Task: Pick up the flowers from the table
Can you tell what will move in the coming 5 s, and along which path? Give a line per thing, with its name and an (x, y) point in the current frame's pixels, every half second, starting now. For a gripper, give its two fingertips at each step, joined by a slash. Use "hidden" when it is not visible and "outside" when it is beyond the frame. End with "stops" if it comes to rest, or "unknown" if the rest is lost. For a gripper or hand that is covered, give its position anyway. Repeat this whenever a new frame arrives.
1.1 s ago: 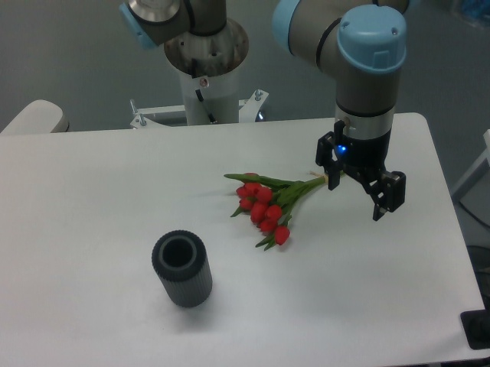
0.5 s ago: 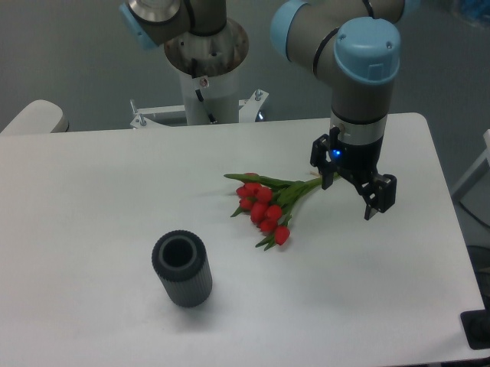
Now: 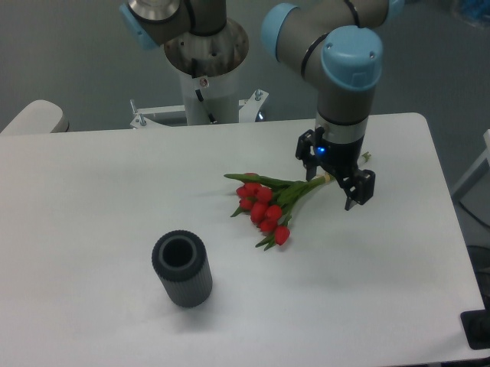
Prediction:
bouquet of red tulips: (280, 197) (280, 197) (280, 197) (280, 197) (280, 197) (280, 197) (281, 198) (286, 204) (287, 221) (292, 233) (303, 237)
gripper: (347, 206)/(311, 179) (331, 189)/(300, 163) (320, 191)/(290, 167) (317, 193)/(285, 173) (310, 197)/(281, 174) (308, 199)/(281, 176) (301, 198)/(287, 186) (303, 199)/(297, 193) (311, 215)/(304, 209) (306, 238)/(296, 232) (321, 249)/(308, 243)

